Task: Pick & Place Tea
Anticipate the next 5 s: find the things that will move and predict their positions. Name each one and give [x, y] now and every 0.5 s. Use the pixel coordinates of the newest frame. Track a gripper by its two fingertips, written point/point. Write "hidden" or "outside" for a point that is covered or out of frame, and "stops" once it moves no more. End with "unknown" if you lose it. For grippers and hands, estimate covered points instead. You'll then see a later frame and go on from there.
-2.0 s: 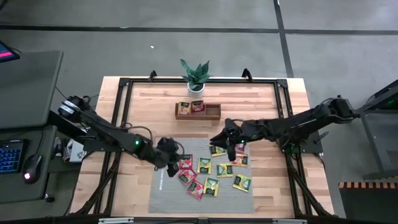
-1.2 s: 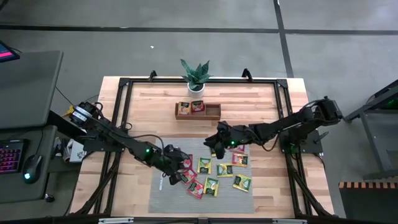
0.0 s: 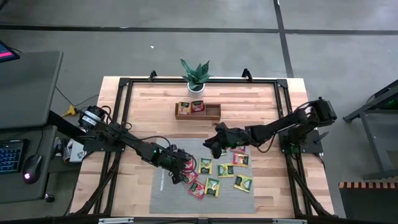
robot's left gripper: [185, 167]/[185, 167] [185, 166]/[185, 166] [185, 166]/[185, 166] [185, 166]/[185, 166] [185, 166]/[185, 166] [186, 166]/[186, 166] [186, 166]/[186, 166] [186, 166]/[186, 166] [186, 166]/[186, 166] [186, 166]/[186, 166] [174, 151]/[176, 156]
robot's right gripper: [203, 145]/[204, 142] [196, 151]/[199, 148] [190, 159]/[194, 153] [191, 160]/[194, 154] [191, 166]/[193, 159] [189, 164]/[191, 157] [189, 159]/[191, 156] [190, 158]/[190, 158] [191, 157]/[191, 157] [190, 154]/[190, 154] [190, 153]/[190, 153]

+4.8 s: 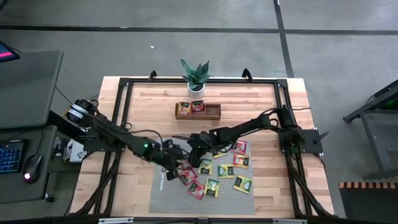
red tea packet: [187, 163] [186, 151] [188, 136] [192, 116] [194, 108] [197, 107] stops
robot's left gripper: [182, 159]/[182, 164] [168, 141]/[171, 147] [168, 140]/[171, 145] stops
robot's right gripper: [190, 154]/[190, 154] [188, 147]/[188, 147] [192, 134]/[192, 134] [196, 114]/[196, 114] [195, 101]/[195, 101] [198, 100]/[198, 100] [203, 102]/[203, 102] [200, 103]/[200, 103] [201, 104]/[201, 104] [201, 104]/[201, 104] [200, 103]/[201, 99]

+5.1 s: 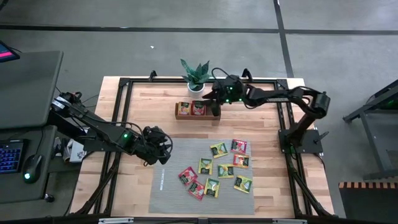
robot's left gripper: [168, 140]/[171, 145] [162, 152]/[165, 157] [163, 162]/[165, 166] [166, 171]/[168, 173] [172, 180]/[174, 181] [177, 185]/[179, 187] [174, 183]/[177, 185] [176, 179]/[180, 179] [175, 179]/[179, 180] [177, 180]/[181, 180] [179, 180]/[179, 180]
robot's right gripper: [200, 102]/[202, 98] [200, 128]/[200, 127] [200, 150]/[200, 150] [196, 168]/[196, 168] [193, 175]/[193, 175] [190, 177]/[190, 177] stops

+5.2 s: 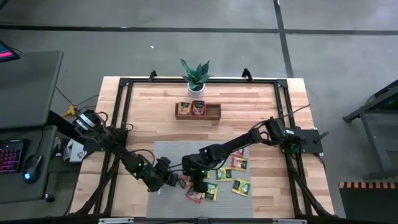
red tea packet: [185, 180] [186, 177] [185, 171] [183, 158] [183, 137] [191, 119] [197, 112] stops
robot's left gripper: [179, 179]/[179, 179] [180, 176]/[180, 176] [178, 173]/[178, 173] [176, 157]/[176, 157] [176, 132]/[176, 132] [185, 113]/[185, 113] [196, 104]/[196, 104] [194, 100]/[194, 100] [194, 101]/[194, 101] [194, 102]/[194, 102] [194, 106]/[194, 106]
robot's right gripper: [192, 180]/[192, 180] [190, 177]/[190, 177] [188, 167]/[188, 167] [202, 150]/[202, 150] [208, 156]/[208, 156] [227, 144]/[227, 144] [237, 142]/[237, 142] stops

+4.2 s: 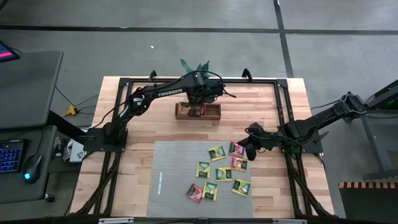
robot's left gripper: [194, 101]/[194, 101] [194, 103]/[194, 103] [194, 105]/[194, 105] [194, 103]/[194, 103] [193, 99]/[193, 103] [193, 92]/[194, 98] [191, 82]/[195, 88] [174, 81]/[179, 87] [164, 102]/[168, 107] [161, 112]/[164, 115] [161, 115]/[164, 118]
robot's right gripper: [237, 144]/[237, 144] [237, 144]/[237, 144] [237, 143]/[237, 143] [237, 143]/[237, 143] [237, 144]/[237, 144] [237, 144]/[237, 144] [230, 135]/[230, 135] [215, 123]/[215, 123] [205, 115]/[206, 111] [195, 106]/[197, 100] [195, 108]/[196, 102]

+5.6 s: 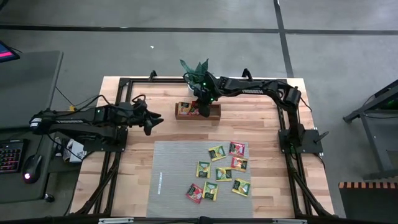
robot's left gripper: [161, 116]/[164, 120] [161, 116]/[164, 120] [161, 116]/[164, 120] [161, 116]/[164, 120] [161, 116]/[164, 120] [162, 116]/[164, 120] [162, 116]/[164, 120] [162, 116]/[164, 120] [162, 117]/[164, 121] [165, 122]/[166, 126] [182, 129]/[182, 133]
robot's right gripper: [194, 107]/[194, 104] [194, 106]/[194, 106] [193, 103]/[193, 103] [193, 103]/[193, 103] [195, 103]/[195, 103] [199, 104]/[199, 104] [199, 104]/[199, 104] [197, 104]/[199, 102] [195, 107]/[197, 104] [221, 120]/[222, 118] [233, 135]/[234, 134]

